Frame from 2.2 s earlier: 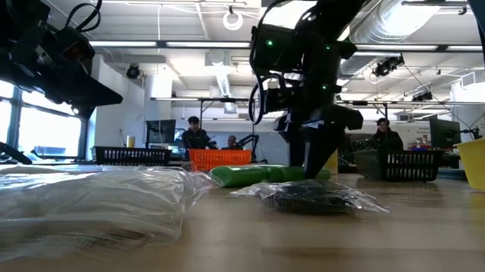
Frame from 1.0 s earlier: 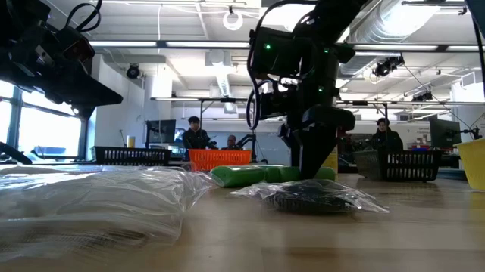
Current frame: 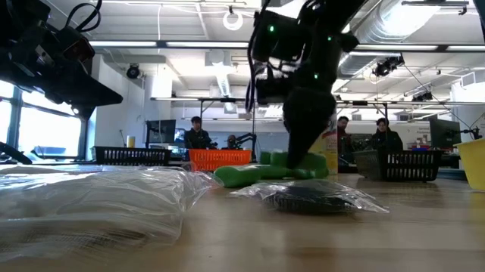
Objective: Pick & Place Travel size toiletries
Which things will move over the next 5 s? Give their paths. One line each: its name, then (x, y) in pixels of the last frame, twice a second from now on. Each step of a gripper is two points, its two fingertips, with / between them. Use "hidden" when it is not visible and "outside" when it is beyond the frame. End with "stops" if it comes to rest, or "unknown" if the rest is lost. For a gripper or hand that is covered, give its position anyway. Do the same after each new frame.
small green bottle: (294, 161) (306, 100) (318, 40) (358, 31) (417, 28) (447, 42) (467, 74) (480, 117) hidden hidden hidden
robot's right gripper: (291, 164)/(291, 163) (286, 91)/(293, 98) (305, 29)/(312, 43) (349, 35)/(356, 49) (405, 36)/(415, 49) (447, 47)/(461, 54) (470, 72)/outside outside outside outside outside

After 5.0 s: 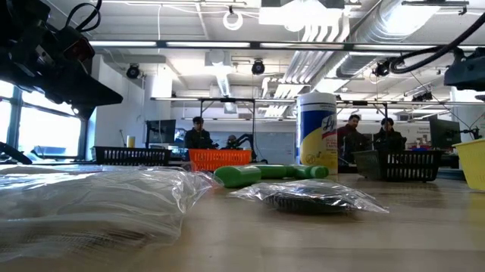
robot's left gripper: (120, 102)/(119, 102) (120, 102)/(119, 102) (120, 102)/(119, 102) (120, 102)/(119, 102) (119, 102)/(119, 102) (119, 102)/(119, 102) (120, 102)/(120, 101) (126, 97)/(126, 97) (141, 99)/(141, 98) (162, 108)/(162, 108) (168, 124)/(168, 124)
robot's right gripper: outside outside outside (422, 68)/(430, 78) (350, 48)/(353, 56) (318, 45)/(321, 51) (302, 36)/(305, 42) (299, 41)/(303, 46) (298, 46)/(301, 51) stops

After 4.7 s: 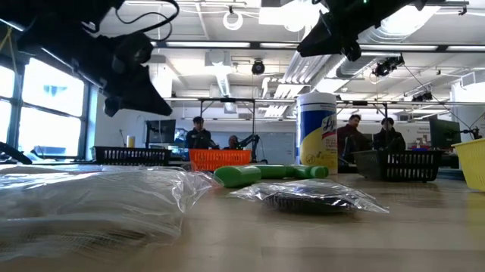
robot's left gripper: (171, 112)/(171, 112) (167, 126)/(167, 126) (167, 126)/(167, 126) (167, 127)/(167, 127) (164, 129)/(166, 128) (153, 137)/(165, 128) (153, 138)/(166, 128) (154, 135)/(168, 127) (156, 162)/(172, 158) (150, 177)/(167, 176) (149, 179)/(165, 177)

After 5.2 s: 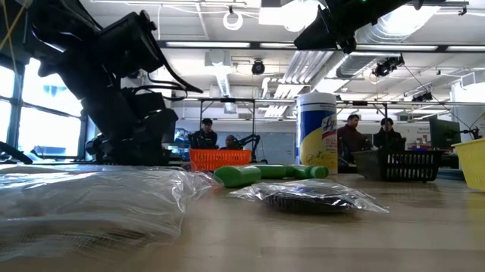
dark disposable razor: hidden hidden hidden hidden hidden hidden (177, 83) (182, 28) (176, 35) (157, 74) (138, 113)
robot's left gripper: (150, 179)/(163, 178) (152, 179)/(161, 178) (152, 180)/(161, 179) (153, 180)/(159, 179) (156, 179)/(158, 179) (164, 155)/(166, 154) (177, 79)/(178, 78) (187, 23)/(188, 21) (184, 30)/(185, 29) (178, 91)/(179, 90) (140, 123)/(141, 123)
robot's right gripper: (295, 44)/(298, 47) (295, 44)/(298, 47) (292, 36)/(295, 39) (292, 36)/(295, 39) (292, 36)/(295, 39) (292, 34)/(294, 37) (288, 23)/(290, 27) outside outside/(268, 4) outside outside/(272, 0)

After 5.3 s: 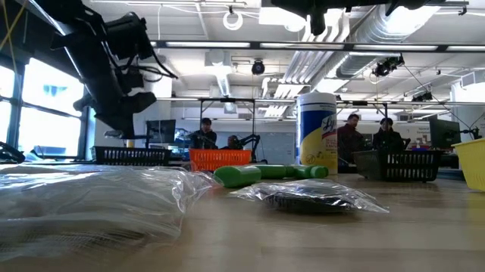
dark disposable razor: (127, 136) (127, 152) hidden hidden hidden hidden hidden hidden hidden hidden hidden
robot's left gripper: (131, 135)/(132, 135) (127, 145)/(131, 146) (134, 140)/(142, 140) (157, 113)/(158, 113) (172, 80)/(172, 80) (158, 63)/(158, 62) (94, 85)/(94, 85) (50, 129)/(50, 129) (39, 136)/(34, 134) (40, 139)/(24, 131) (45, 152)/(33, 149)

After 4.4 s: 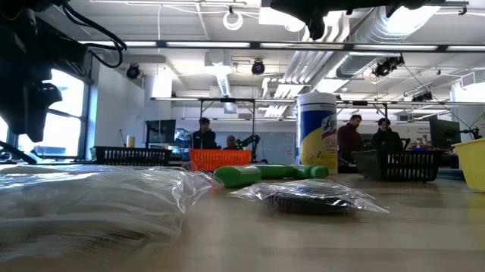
toothbrush in clear wrapper: hidden hidden hidden hidden hidden hidden hidden hidden (103, 118) (151, 46) (162, 42)
robot's left gripper: (39, 138)/(24, 131) (47, 148)/(34, 144) (37, 164)/(24, 164) (31, 178)/(16, 179) (30, 180)/(17, 182) (25, 181)/(20, 182) (18, 182)/(17, 182) (23, 169)/(22, 169) (68, 126)/(67, 125) (138, 49)/(138, 47) (161, 60)/(161, 59)

